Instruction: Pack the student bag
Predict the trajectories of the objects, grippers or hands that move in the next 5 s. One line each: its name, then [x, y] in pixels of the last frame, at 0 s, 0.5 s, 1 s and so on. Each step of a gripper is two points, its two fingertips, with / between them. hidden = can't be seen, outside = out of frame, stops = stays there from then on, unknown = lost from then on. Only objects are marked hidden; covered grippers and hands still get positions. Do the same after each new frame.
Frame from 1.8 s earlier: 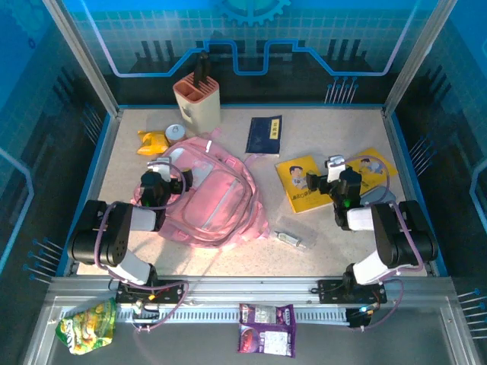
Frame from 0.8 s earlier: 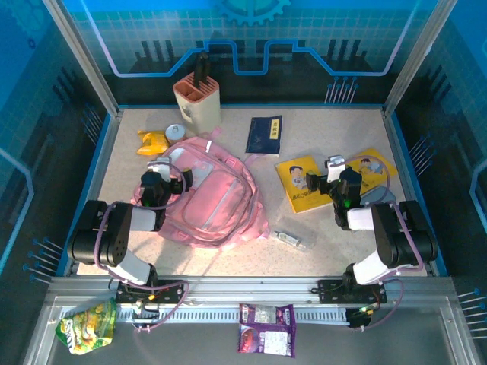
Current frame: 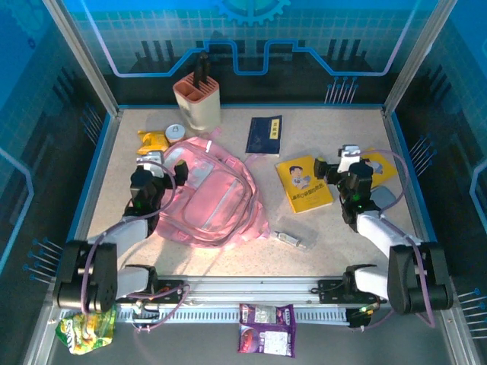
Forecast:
pink backpack: [203, 194] [203, 194] [203, 194] [203, 194] [201, 194] [202, 196] [213, 192] [218, 191] [218, 192] [218, 192] [213, 186]
dark blue notebook: [264, 135] [264, 135] [264, 135] [264, 135] [264, 135] [264, 135] [273, 134] [279, 132] stops
robot's left gripper: [154, 162]/[181, 161] [148, 168]/[170, 157] [172, 201]/[191, 187] [173, 235]/[196, 220] [176, 240]/[197, 223] [174, 234]/[192, 217] [178, 201]/[197, 189] [173, 184]/[194, 171] [192, 194]/[213, 185] [240, 235]/[262, 232] [242, 237]/[263, 232]
robot's right gripper: [321, 158]/[348, 158] [339, 162]/[361, 174] [282, 180]/[304, 185] [254, 190]/[277, 191] [248, 191]/[256, 191] [248, 205]/[250, 205] [248, 220]/[250, 219] [223, 228]/[242, 222] [256, 190]/[277, 191] [268, 192]/[287, 195] [268, 188]/[286, 192]

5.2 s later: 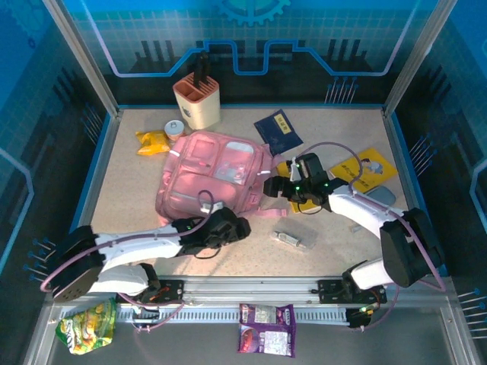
pink backpack: [211, 184] [200, 179] [200, 179] [203, 178] [210, 173] [213, 170] [213, 170] [214, 171] [215, 171] [216, 172] [212, 176]
robot's left gripper: [225, 235]/[245, 227] [195, 231]/[214, 223] [206, 231]/[223, 226] [209, 226]/[222, 221] [206, 209]/[219, 206] [224, 220]/[237, 220] [224, 212]/[236, 212] [228, 209]/[234, 209] [229, 208]/[229, 208] [210, 223]/[211, 223] [224, 232]/[224, 232]
robot's right gripper: [265, 189]/[284, 193] [248, 197]/[263, 203] [243, 188]/[249, 191] [248, 184]/[249, 184] [252, 189]/[252, 189] [251, 188]/[251, 188] [251, 188]/[251, 188] [251, 187]/[251, 187] [251, 188]/[251, 188] [259, 182]/[259, 182] [249, 173]/[251, 174]

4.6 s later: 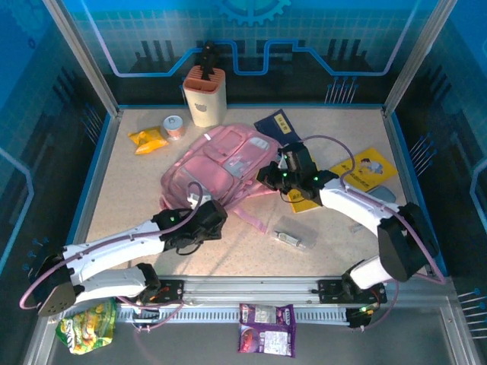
pink backpack: [216, 172] [211, 177] [206, 182] [207, 182] [208, 181] [209, 179] [212, 181] [212, 181] [214, 180] [219, 179] [220, 179]
robot's left gripper: [212, 226]/[213, 226] [224, 232]/[224, 232] [227, 229]/[227, 229] [228, 228]/[229, 228] [212, 232]/[213, 232] [216, 231]/[216, 231] [222, 229]/[223, 229] [225, 228]/[225, 228] [220, 229]/[220, 228] [215, 232]/[215, 232] [224, 230]/[224, 230]
robot's right gripper: [257, 177]/[258, 178] [248, 173]/[253, 176] [248, 193]/[262, 202] [240, 209]/[245, 212] [247, 200]/[248, 200] [244, 188]/[250, 190] [245, 209]/[259, 215] [236, 213]/[245, 218] [252, 206]/[253, 207] [255, 193]/[265, 198] [247, 209]/[266, 217]

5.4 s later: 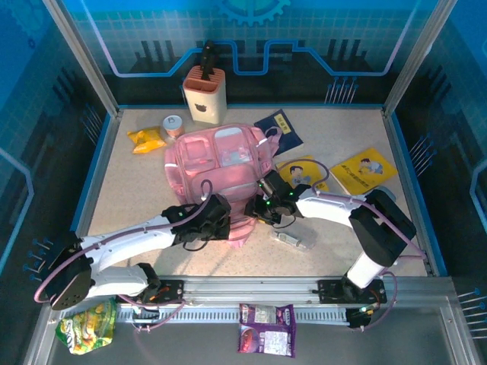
robot's left gripper: [225, 230]/[226, 230] [211, 229]/[211, 229] [186, 218]/[186, 218] [183, 214]/[183, 214] [197, 223]/[197, 223] [197, 222]/[197, 222] [195, 222]/[195, 222] [181, 215]/[181, 215] [174, 215]/[178, 212] [188, 216]/[200, 210] [234, 212]/[247, 209]
robot's right gripper: [248, 214]/[257, 218] [261, 206]/[263, 206] [266, 203]/[267, 204] [264, 200]/[266, 200] [251, 200]/[267, 200] [221, 225]/[229, 216] [219, 225]/[219, 224] [217, 225]/[218, 224] [209, 234]/[212, 227] [230, 208]/[245, 195] [280, 190]/[301, 190]

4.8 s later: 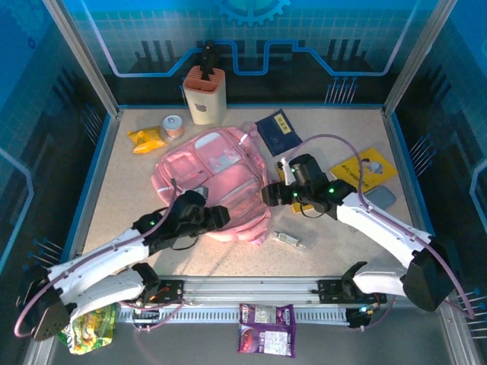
robot's left gripper: [215, 219]/[227, 215] [268, 200]/[281, 197] [293, 201]/[305, 198] [277, 202]/[290, 198] [275, 199]/[287, 195] [278, 198]/[290, 194] [278, 197]/[291, 193] [278, 197]/[291, 194] [279, 197]/[291, 194] [279, 197]/[291, 194] [276, 192]/[293, 187]
robot's right gripper: [265, 193]/[285, 188] [302, 186]/[321, 193] [315, 185]/[332, 196] [312, 186]/[328, 197] [315, 184]/[332, 196] [307, 185]/[323, 196] [312, 195]/[326, 205] [306, 195]/[319, 203] [308, 191]/[317, 197] [312, 191]/[314, 192] [313, 183]/[314, 183]

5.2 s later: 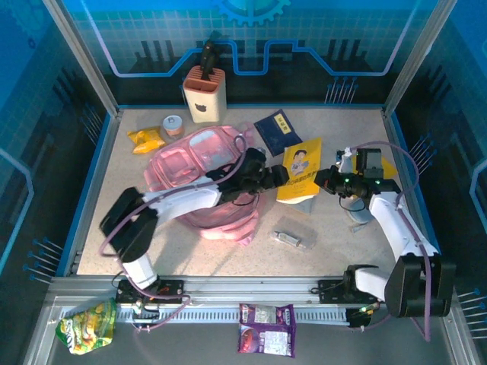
yellow book with cartoon cover: [299, 172] [285, 164] [272, 156] [269, 157] [272, 156] [269, 157] [277, 163] [285, 169] [291, 174] [291, 176] [291, 184]
robot's left gripper: [267, 183]/[285, 176] [245, 184]/[259, 175] [257, 172]/[260, 169] [257, 168]/[258, 167] [257, 167]/[259, 166] [250, 170]/[252, 169] [240, 176]/[250, 173] [222, 189]/[237, 194] [228, 193]/[242, 204] [234, 194]/[235, 195] [221, 173]/[221, 173]
robot's right gripper: [313, 179]/[313, 179] [295, 170]/[295, 170] [288, 165]/[288, 165] [283, 167]/[293, 178] [275, 166]/[281, 177] [278, 170]/[280, 175] [283, 176]/[284, 177] [300, 184]/[301, 185] [301, 187]/[302, 188] [301, 187]/[302, 188] [301, 195]/[302, 196]

